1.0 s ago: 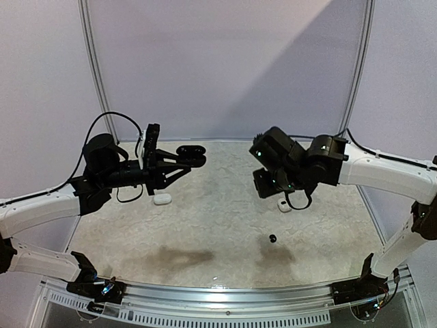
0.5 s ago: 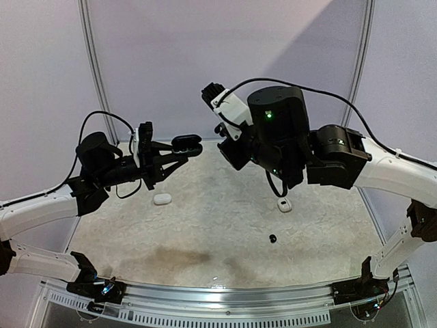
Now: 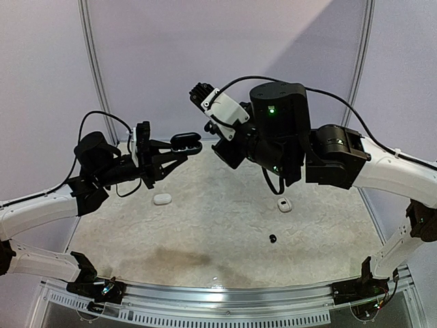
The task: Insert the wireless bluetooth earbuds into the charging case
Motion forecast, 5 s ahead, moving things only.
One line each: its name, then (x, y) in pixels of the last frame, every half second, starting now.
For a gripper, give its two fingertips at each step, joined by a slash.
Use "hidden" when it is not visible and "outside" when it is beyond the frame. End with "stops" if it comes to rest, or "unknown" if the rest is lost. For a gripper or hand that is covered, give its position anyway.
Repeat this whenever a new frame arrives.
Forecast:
black earbud: (208, 128) (185, 120) hidden hidden hidden hidden hidden (178, 139) (178, 139) (180, 148) (181, 150)
robot's right gripper: (211, 123)/(211, 123) (190, 113)/(190, 113) (172, 138)/(172, 137) (176, 137)/(176, 136) (176, 139)/(176, 138) (177, 145)/(179, 141) (182, 150)/(185, 143) (246, 102)/(258, 96) (278, 216)/(287, 214) (276, 234)/(282, 233) (269, 235)/(273, 234)

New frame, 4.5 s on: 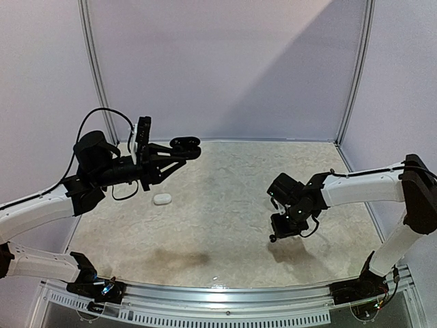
black charging case: (185, 148) (186, 150) (187, 152) (191, 166) (191, 175) (191, 176) (191, 175) (192, 172) (192, 168) (192, 163) (193, 170)
black earbud: (180, 148) (181, 150) (181, 152) (185, 166) (184, 176) (184, 177) (184, 175) (184, 173) hidden hidden hidden
black earbud: (272, 238) (270, 234) (268, 229) (244, 172) (187, 172) (195, 178) (195, 178) hidden hidden hidden hidden
robot's left gripper: (183, 154)/(185, 160) (183, 154)/(185, 160) (183, 154)/(185, 160) (189, 170)/(188, 178) (190, 178)/(187, 187) (190, 179)/(187, 188) (190, 178)/(187, 187) (190, 175)/(188, 184) (189, 169)/(190, 177) (188, 164)/(190, 172) (188, 165)/(190, 169)
robot's right gripper: (276, 234)/(281, 233) (268, 235)/(272, 235) (270, 235)/(271, 234) (248, 163)/(249, 162) (188, 169)/(188, 168) (198, 177)/(198, 176) (197, 176)/(197, 175) (196, 185)/(199, 168) (210, 108)/(224, 95) (189, 144)/(205, 138) (263, 150)/(292, 152)

